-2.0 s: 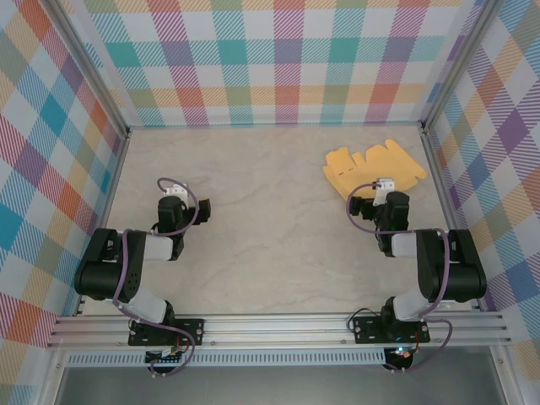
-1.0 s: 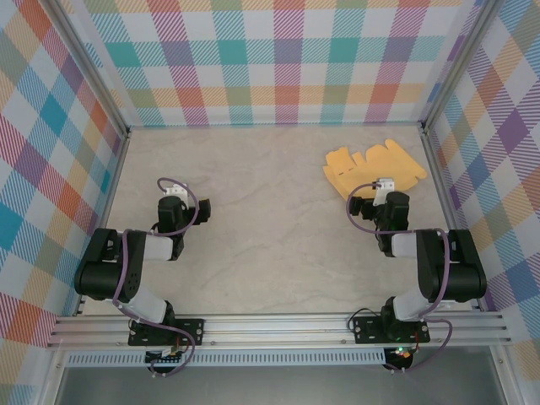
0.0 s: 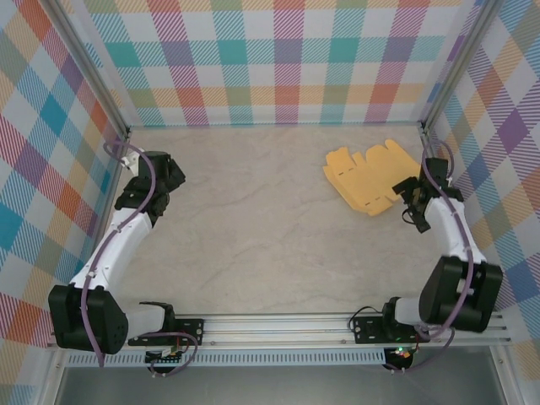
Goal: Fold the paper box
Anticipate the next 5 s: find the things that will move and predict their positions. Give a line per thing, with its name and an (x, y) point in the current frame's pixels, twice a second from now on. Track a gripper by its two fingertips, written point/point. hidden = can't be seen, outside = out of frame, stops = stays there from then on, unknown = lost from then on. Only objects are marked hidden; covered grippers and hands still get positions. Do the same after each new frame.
yellow paper box: (372, 176) (368, 176) (347, 176) (276, 209) (277, 207) (277, 206) (278, 208) (281, 230) (282, 208) (281, 200) (282, 192)
robot's left gripper: (140, 187)/(169, 169) (156, 203)/(184, 188) (177, 200)/(203, 188) (184, 218)/(208, 204) (193, 226)/(216, 212) (211, 226)/(230, 214) (199, 189)/(223, 179) (199, 169)/(224, 168) (232, 198)/(244, 197) (244, 197)/(245, 197) (246, 188)/(246, 188)
robot's right gripper: (402, 192)/(419, 219) (382, 201)/(387, 211) (371, 205)/(371, 205) (320, 217)/(320, 217) (317, 209)/(322, 210) (319, 204)/(326, 205) (322, 215)/(323, 215) (319, 205)/(319, 205) (311, 174)/(311, 174) (308, 163)/(311, 152) (331, 176)/(341, 168)

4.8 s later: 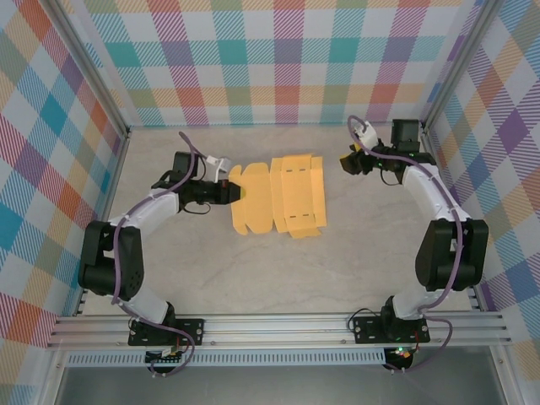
yellow paper box: (280, 197) (285, 184) (289, 190) (294, 196) (297, 208) (301, 215) (306, 217) (309, 209) (312, 201) (312, 203) (309, 207)
robot's left gripper: (245, 194)/(245, 194) (248, 184)/(248, 184) (245, 183)/(250, 184) (233, 172)/(250, 176) (265, 180)/(278, 196) (275, 185)/(279, 190) (276, 192)/(277, 192) (276, 186)/(276, 186) (275, 187)/(275, 187) (272, 190)/(273, 189) (271, 193)/(272, 193)
robot's right gripper: (338, 159)/(348, 148) (326, 182)/(334, 178) (327, 184)/(327, 184) (321, 177)/(321, 176) (319, 182)/(319, 181) (320, 185)/(320, 184) (320, 189)/(321, 182) (316, 169)/(328, 158) (286, 205)/(299, 198) (282, 208)/(297, 203) (288, 208)/(294, 207)

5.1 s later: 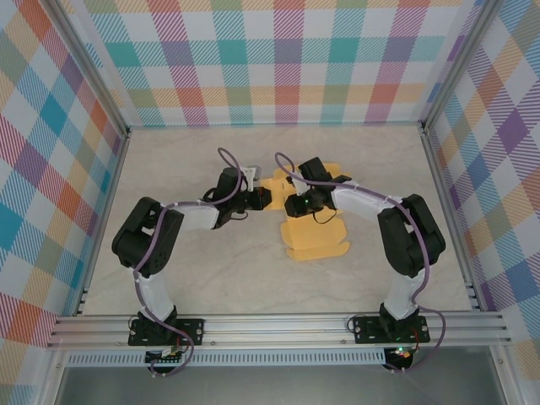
yellow paper box: (309, 208) (306, 203) (302, 199) (301, 197) (300, 196) (300, 195) (302, 196) (302, 195) (302, 200) (300, 205) (299, 208)
robot's left gripper: (271, 195)/(271, 195) (266, 195)/(277, 197) (230, 169)/(249, 170) (233, 182)/(248, 176) (236, 176)/(250, 172) (245, 197)/(256, 195) (252, 195)/(252, 195) (258, 183)/(259, 183) (262, 186)/(262, 186) (262, 185)/(263, 186) (246, 171)/(271, 185)
robot's right gripper: (288, 210)/(293, 209) (287, 213)/(288, 212) (282, 211)/(283, 211) (279, 212)/(281, 211) (278, 210)/(283, 207) (280, 188)/(289, 184) (286, 179)/(297, 178) (293, 159)/(304, 177) (283, 155)/(290, 174) (285, 169)/(288, 176) (283, 175)/(284, 177)

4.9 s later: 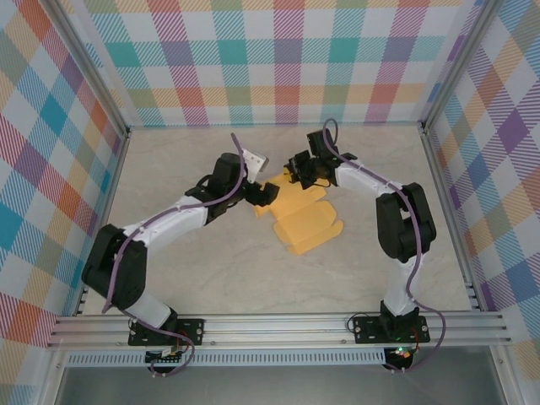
yellow paper box: (299, 206) (300, 213) (292, 192) (295, 193) (297, 194) (300, 192) (301, 191) (305, 191) (309, 190) stops
robot's left gripper: (252, 174)/(275, 187) (224, 194)/(248, 208) (225, 199)/(247, 216) (238, 188)/(255, 202) (255, 193)/(269, 206) (260, 196)/(277, 214) (263, 192)/(279, 211) (265, 189)/(281, 206) (266, 190)/(281, 207) (267, 188)/(282, 204) (270, 185)/(283, 194)
robot's right gripper: (284, 172)/(285, 174) (284, 180)/(285, 182) (281, 165)/(282, 167) (281, 174)/(282, 176) (281, 180)/(282, 182) (282, 180)/(283, 182) (283, 185)/(287, 197) (284, 190)/(292, 210) (286, 195)/(296, 215) (290, 204)/(300, 220) (294, 212)/(297, 217)

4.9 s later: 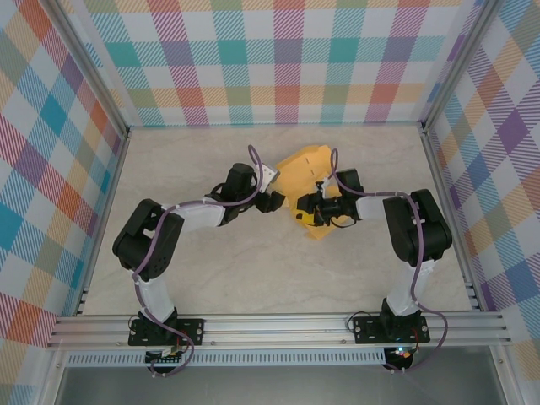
robot's left gripper: (270, 185)/(283, 196) (273, 186)/(285, 194) (272, 185)/(286, 194) (263, 157)/(283, 168) (253, 158)/(269, 165) (272, 160)/(282, 169) (271, 158)/(283, 169) (265, 153)/(277, 160) (274, 166)/(279, 170) (280, 173)/(280, 173) (280, 172)/(280, 172)
robot's right gripper: (293, 209)/(297, 216) (296, 217)/(297, 219) (298, 225)/(300, 226) (301, 228)/(303, 229) (300, 228)/(302, 229) (300, 228)/(302, 229) (300, 227)/(301, 228) (299, 227)/(301, 229) (299, 227)/(301, 228) (299, 226)/(303, 228) (303, 194)/(312, 206)

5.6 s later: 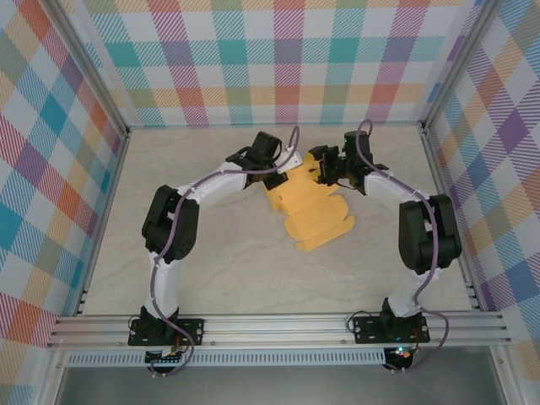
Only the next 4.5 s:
yellow paper box: (307, 198) (307, 198) (308, 199) (303, 195) (300, 193) (295, 190) (296, 191) (300, 194) (305, 197) (305, 203)
robot's left gripper: (283, 172)/(283, 172) (284, 171)/(284, 171) (287, 171)/(287, 171) (284, 168)/(285, 171) (267, 155)/(282, 176) (231, 174)/(252, 192) (251, 180)/(264, 194) (263, 187)/(274, 198) (267, 194)/(276, 199) (267, 194)/(278, 198)
robot's right gripper: (307, 156)/(309, 170) (303, 159)/(304, 165) (303, 158)/(304, 163) (303, 160)/(303, 162) (297, 160)/(297, 160) (293, 160)/(293, 160) (293, 164)/(293, 164) (294, 167)/(294, 167) (297, 172)/(297, 172) (300, 177)/(300, 177)

